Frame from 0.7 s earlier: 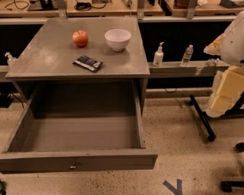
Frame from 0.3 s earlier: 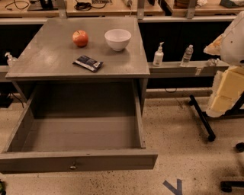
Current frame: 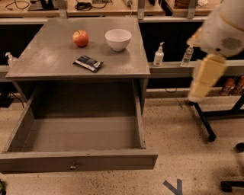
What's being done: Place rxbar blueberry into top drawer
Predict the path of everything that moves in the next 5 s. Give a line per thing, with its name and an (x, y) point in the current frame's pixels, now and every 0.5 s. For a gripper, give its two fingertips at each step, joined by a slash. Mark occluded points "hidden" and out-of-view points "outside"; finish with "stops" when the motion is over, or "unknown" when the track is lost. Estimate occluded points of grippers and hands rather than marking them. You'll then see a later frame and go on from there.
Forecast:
robot gripper with yellow fingers: (194, 100)/(188, 43) (136, 69)/(138, 23) (103, 54)/(110, 13) (89, 55)/(98, 18) (87, 68)/(97, 33) (84, 73)/(96, 40) (79, 73)/(95, 42) (75, 76)/(91, 46) (76, 76)/(90, 49) (78, 75)/(90, 51) (78, 74)/(90, 51)

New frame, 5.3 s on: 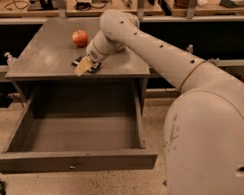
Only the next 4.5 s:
dark blue rxbar blueberry bar: (86, 64) (83, 66) (83, 66) (90, 60) (90, 69) (84, 99) (84, 115) (88, 123) (90, 126) (92, 131)
robot gripper with yellow fingers: (78, 74)/(90, 52) (79, 72)/(87, 57) (80, 70)/(85, 58) (87, 65)/(91, 51) (88, 73)/(91, 59) (83, 104)/(84, 91) (84, 119)/(84, 107) (88, 127)/(88, 115) (88, 130)/(90, 118) (87, 139)/(95, 110)

